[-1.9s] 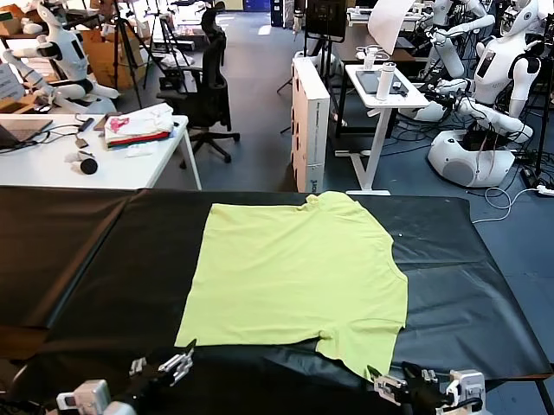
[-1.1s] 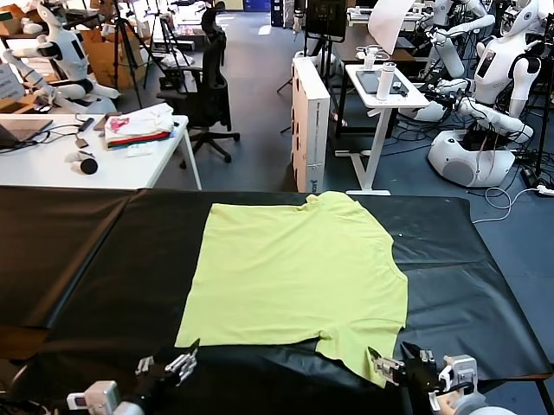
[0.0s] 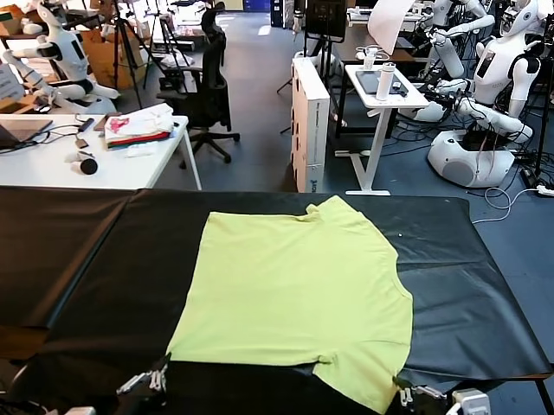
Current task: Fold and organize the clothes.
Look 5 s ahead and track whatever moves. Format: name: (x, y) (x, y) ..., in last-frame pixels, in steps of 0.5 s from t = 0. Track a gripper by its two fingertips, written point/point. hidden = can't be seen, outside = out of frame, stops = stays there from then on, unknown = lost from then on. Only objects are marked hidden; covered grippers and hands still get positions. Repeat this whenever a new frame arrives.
lime green t-shirt: (299, 295) (299, 285) (295, 263) (294, 260) (293, 258) (293, 258) (293, 258) (293, 259) (288, 270) (283, 278) (281, 279)
robot's left gripper: (173, 344)/(176, 343) (179, 291)/(182, 290) (183, 275)/(185, 275) (182, 270)/(185, 270) (169, 276)/(196, 270) (172, 300)/(203, 294) (183, 306)/(201, 302) (183, 307)/(186, 307) (170, 324)/(173, 324) (139, 332)/(172, 330) (149, 266)/(180, 258)
robot's right gripper: (379, 335)/(376, 335) (379, 280)/(376, 280) (370, 262)/(367, 262) (359, 258)/(356, 258) (387, 260)/(356, 266) (403, 282)/(371, 292) (397, 292)/(376, 299) (393, 300)/(390, 300) (395, 317)/(392, 318) (405, 280)/(372, 288) (389, 223)/(359, 228)

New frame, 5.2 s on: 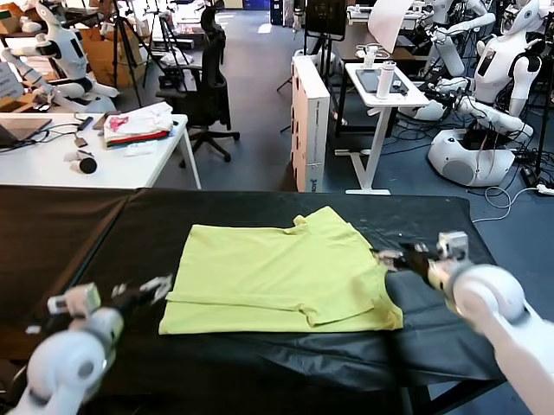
lime green t-shirt: (281, 279) (281, 279) (281, 279) (281, 279) (281, 279) (281, 279) (280, 279) (281, 286) (282, 295) stops
robot's left gripper: (154, 245)/(182, 237) (163, 223)/(189, 216) (175, 226)/(199, 219) (185, 225)/(210, 218) (196, 225)/(204, 223) (193, 223)/(196, 222) (187, 227)/(190, 226) (184, 253)/(187, 253) (177, 295)/(180, 295) (170, 306)/(183, 304) (147, 289)/(178, 283)
robot's right gripper: (378, 212)/(349, 216) (362, 212)/(335, 216) (356, 217)/(329, 222) (355, 218)/(328, 222) (344, 220)/(341, 220) (347, 211)/(344, 211) (362, 223)/(359, 224) (371, 249)/(368, 250) (367, 284)/(364, 285) (367, 286)/(359, 290) (396, 251)/(365, 257)

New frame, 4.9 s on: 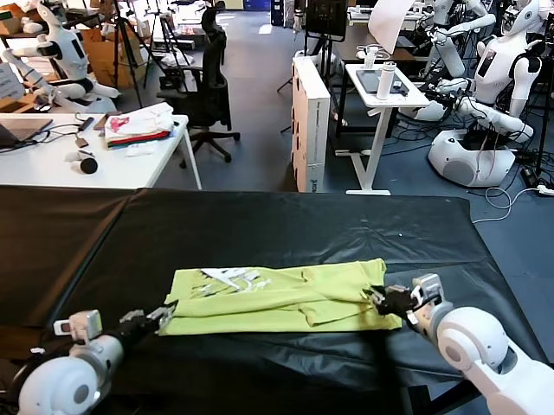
robot's left gripper: (145, 295)/(176, 289) (158, 271)/(186, 264) (166, 270)/(193, 262) (183, 268)/(187, 267) (181, 265)/(184, 264) (177, 272)/(202, 261) (190, 267)/(192, 266) (187, 262)/(190, 261) (164, 263)/(191, 258) (170, 287)/(194, 283) (175, 296)/(198, 290)
robot's right gripper: (395, 255)/(364, 262) (393, 255)/(363, 257) (385, 260)/(357, 262) (372, 261)/(369, 261) (371, 261)/(367, 261) (370, 261)/(367, 261) (371, 260)/(367, 260) (368, 255)/(364, 255) (387, 224)/(356, 231) (406, 244)/(371, 259) (411, 257)/(376, 271)

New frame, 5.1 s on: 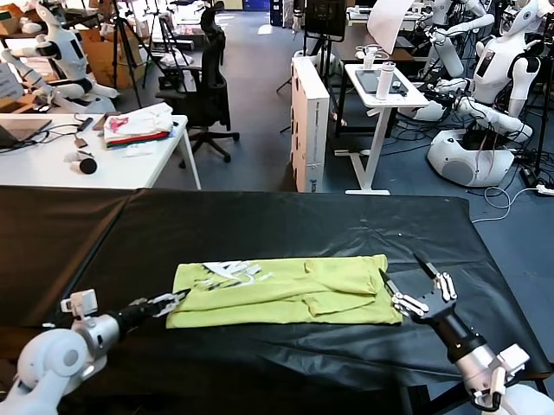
lime green t-shirt: (285, 291) (285, 291) (285, 291) (237, 296) (235, 292) (259, 292) (264, 292) stops
robot's left gripper: (178, 297)/(201, 291) (186, 297)/(200, 293) (186, 293)/(189, 292) (120, 294)/(124, 294) (163, 271)/(167, 270) (257, 275)/(261, 274) (288, 278)/(292, 277) (298, 283)/(302, 282) (306, 303)/(331, 297) (275, 281)/(302, 276) (233, 279)/(261, 274)
robot's right gripper: (411, 257)/(375, 272) (408, 258)/(373, 272) (408, 258)/(372, 271) (406, 263)/(370, 272) (418, 269)/(381, 276) (421, 275)/(384, 281) (419, 276)/(382, 283) (415, 277)/(378, 284) (404, 277)/(369, 286) (340, 291)/(314, 322) (319, 300)/(303, 337)

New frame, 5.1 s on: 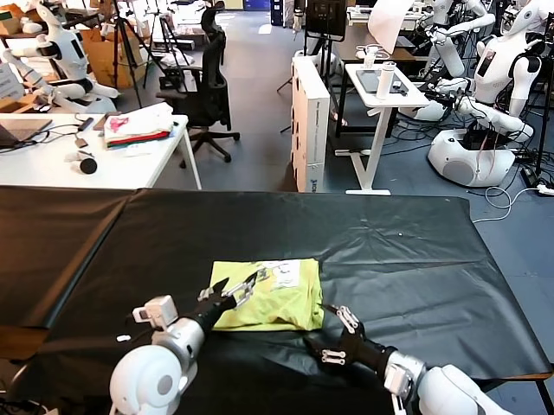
lime green t-shirt: (264, 295) (264, 295) (265, 295) (265, 296) (265, 296) (265, 296) (266, 296) (267, 296) (225, 293) (162, 283) (180, 275)
robot's left gripper: (232, 280)/(261, 275) (231, 284)/(260, 279) (231, 286)/(259, 281) (216, 279)/(247, 276) (195, 282)/(226, 275) (206, 290)/(233, 281) (208, 295)/(233, 285) (219, 289)/(226, 286) (198, 281)/(202, 279) (116, 260)/(121, 259) (167, 250)/(171, 249)
robot's right gripper: (317, 301)/(302, 339) (304, 313)/(296, 336) (310, 319)/(309, 322) (320, 301)/(305, 330) (369, 285)/(337, 298) (390, 266)/(356, 274) (392, 265)/(358, 272) (391, 266)/(357, 273) (390, 267)/(356, 273) (385, 271)/(352, 276) (390, 277)/(356, 281)

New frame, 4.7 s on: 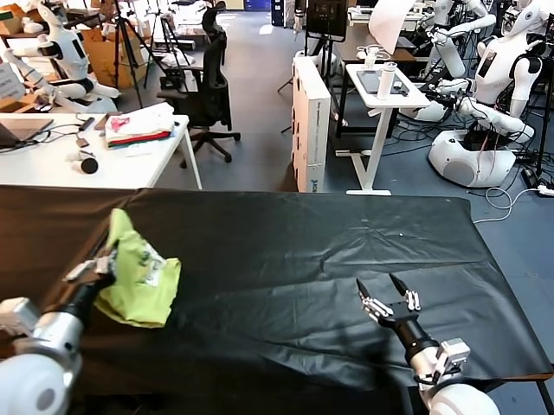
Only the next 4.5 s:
lime green t-shirt: (138, 277) (204, 277) (243, 286) (249, 287) (254, 287) (271, 287) (286, 286) stops
robot's left gripper: (106, 246)/(111, 245) (229, 257)/(233, 255) (279, 273)/(297, 268) (242, 253)/(272, 247) (210, 257)/(241, 252) (199, 262)/(231, 256) (189, 262)/(222, 258) (146, 296)/(185, 294) (129, 348)/(172, 345) (127, 356)/(170, 352)
robot's right gripper: (385, 272)/(352, 277) (387, 276)/(353, 282) (360, 280)/(330, 286) (317, 287)/(290, 288) (296, 290)/(280, 291) (317, 291)/(314, 291) (353, 269)/(333, 274) (418, 271)/(379, 280) (424, 335)/(384, 341) (418, 342)/(378, 349)

